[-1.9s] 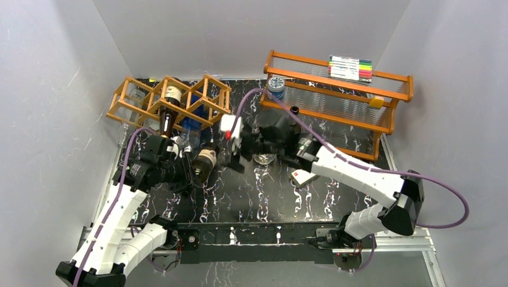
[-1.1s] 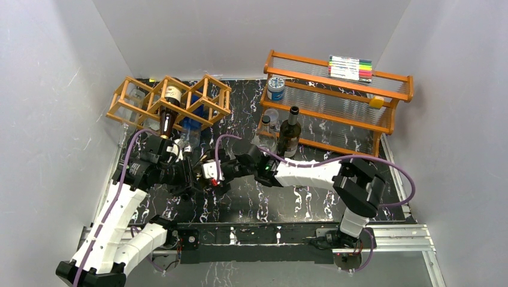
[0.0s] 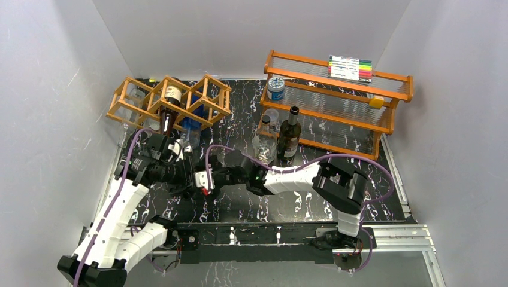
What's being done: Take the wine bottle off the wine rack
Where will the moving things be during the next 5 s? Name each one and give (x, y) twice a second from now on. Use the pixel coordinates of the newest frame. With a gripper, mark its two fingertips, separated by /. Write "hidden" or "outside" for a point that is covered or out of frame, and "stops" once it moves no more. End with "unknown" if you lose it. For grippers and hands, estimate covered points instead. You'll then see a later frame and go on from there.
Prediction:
dark green wine bottle: (203, 171) (205, 171) (217, 168) (242, 162) (266, 158) (288, 154) (298, 150) (303, 148) (309, 145) stops
small white box: (305, 175) (305, 175) (305, 175) (305, 175) (305, 175) (307, 176) (312, 177) (314, 177) (317, 176) stops
robot's left gripper: (195, 193)/(202, 190) (189, 175)/(210, 170) (168, 153)/(192, 149) (169, 153)/(193, 149) (173, 152)/(196, 148) (175, 152)/(198, 148) (177, 152)/(200, 148) (178, 152)/(200, 148) (180, 153)/(202, 149) (182, 157)/(204, 154) (182, 161)/(205, 158)
robot's right gripper: (197, 190)/(194, 166) (200, 185)/(204, 162) (210, 170)/(222, 151) (234, 166)/(249, 150) (262, 158)/(280, 147) (281, 155)/(300, 146) (301, 143)/(322, 141) (302, 138)/(323, 136) (300, 138)/(323, 134) (306, 128)/(329, 123) (287, 106)/(307, 92)

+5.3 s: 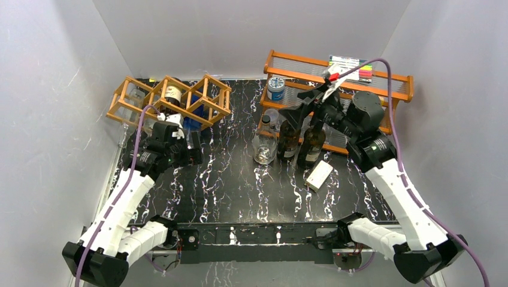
gold-capped wine bottle: (169, 112) (169, 112) (169, 112) (169, 112) (170, 112) (171, 115) (173, 120) (175, 126) (177, 131) (179, 137) (182, 142)
robot's left gripper: (179, 160)/(203, 157) (155, 155)/(177, 145) (159, 144)/(177, 136) (164, 137)/(178, 133) (170, 136)/(179, 133) (178, 134)/(183, 131) (184, 139)/(189, 136) (186, 147)/(191, 144) (189, 155)/(193, 152) (188, 159)/(192, 156) (187, 162)/(192, 158)
robot's right gripper: (280, 109)/(298, 94) (266, 124)/(279, 106) (269, 128)/(282, 108) (269, 130)/(282, 109) (269, 131)/(282, 110) (269, 133)/(282, 112) (269, 135)/(281, 115) (268, 136)/(280, 115) (262, 137)/(274, 117) (257, 135)/(269, 117) (252, 127)/(265, 111)

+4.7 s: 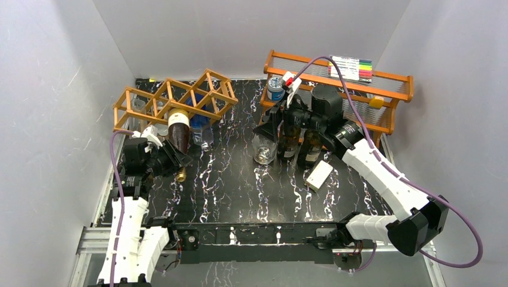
gold-capped wine bottle: (179, 139) (182, 145) (182, 156) (187, 163) (189, 164) (191, 165) (195, 167) (205, 172) (227, 173) (258, 169) (283, 164)
robot's left gripper: (186, 162)/(192, 158) (188, 164)/(193, 159) (185, 174)/(190, 169) (190, 179)/(195, 172) (193, 176)/(197, 169) (196, 179)/(199, 171) (197, 178)/(201, 164) (182, 162)/(195, 146) (155, 153)/(176, 140) (156, 153)/(178, 141) (158, 153)/(180, 141)
robot's right gripper: (253, 129)/(266, 112) (247, 126)/(260, 110) (239, 135)/(251, 116) (208, 174)/(214, 148) (202, 188)/(205, 161) (187, 183)/(191, 157) (184, 176)/(189, 156) (197, 177)/(204, 158) (219, 174)/(230, 157) (254, 169)/(268, 156) (280, 160)/(297, 151)

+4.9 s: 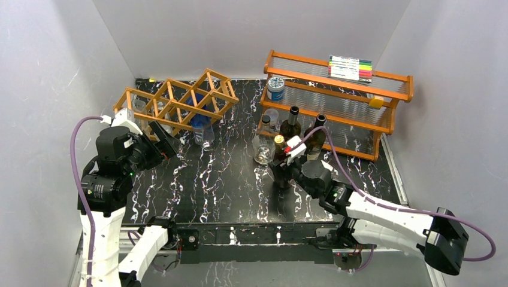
gold-capped wine bottle: (280, 164) (292, 162) (303, 161) (314, 159) (318, 161) stops
small white box: (319, 175) (322, 175) (324, 175) (327, 175) (331, 175) stops
robot's left gripper: (158, 153)/(180, 141) (160, 153)/(182, 142) (162, 152)/(183, 142) (163, 153)/(184, 143) (164, 151)/(185, 141) (166, 152)/(187, 142) (158, 150)/(182, 144) (133, 154)/(159, 151) (128, 142)/(152, 140) (128, 137)/(148, 135) (132, 138)/(147, 137)
robot's right gripper: (269, 162)/(285, 151) (289, 159)/(307, 152) (302, 153)/(322, 150) (306, 151)/(325, 150) (308, 144)/(333, 142) (314, 121)/(343, 116) (262, 120)/(283, 98) (258, 142)/(271, 117) (265, 153)/(278, 126) stops

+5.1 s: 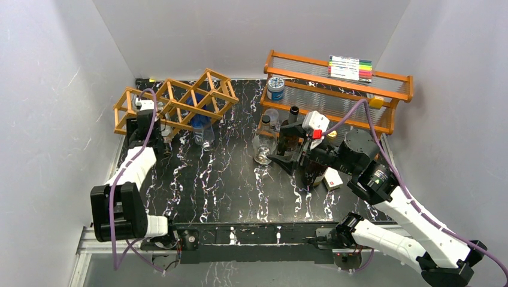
clear square glass bottle: (138, 120) (138, 128) (141, 141) (144, 147) (151, 153) (171, 157) (192, 161) (200, 165) (202, 169) (202, 173) (211, 177)
robot's left gripper: (132, 137)/(147, 136) (132, 145)/(147, 141) (137, 155)/(151, 149) (136, 162)/(150, 155) (135, 164)/(150, 156) (138, 171)/(152, 162) (160, 173)/(173, 167) (183, 177)/(197, 175) (186, 181)/(200, 179) (189, 181)/(202, 180) (191, 182)/(205, 180)
robot's right gripper: (268, 155)/(280, 128) (266, 155)/(279, 129) (261, 155)/(273, 130) (259, 156)/(269, 130) (255, 156)/(265, 131) (250, 156)/(260, 131) (244, 151)/(254, 128) (223, 174)/(227, 147) (208, 186)/(208, 159) (197, 183)/(198, 159) (197, 182)/(198, 161)

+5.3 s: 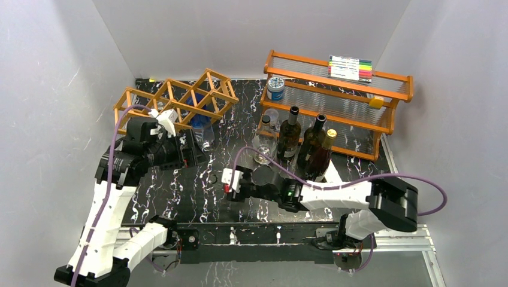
clear square glass bottle: (225, 182) (263, 168) (281, 162) stops
robot's left gripper: (187, 162)/(208, 159) (184, 156)/(206, 153) (185, 155)/(207, 152) (187, 154)/(208, 150) (187, 154)/(208, 151) (186, 155)/(207, 152) (183, 160)/(204, 157) (179, 169)/(202, 166) (157, 154)/(181, 152) (156, 143)/(177, 141) (163, 147)/(172, 146)
robot's right gripper: (224, 189)/(228, 172) (254, 167)/(267, 156) (275, 159)/(290, 153) (278, 160)/(293, 155) (274, 160)/(291, 153) (267, 152)/(289, 144) (264, 139)/(288, 129) (233, 135)/(253, 115) (230, 155)/(243, 131) (237, 156)/(251, 132) (238, 158)/(251, 134)

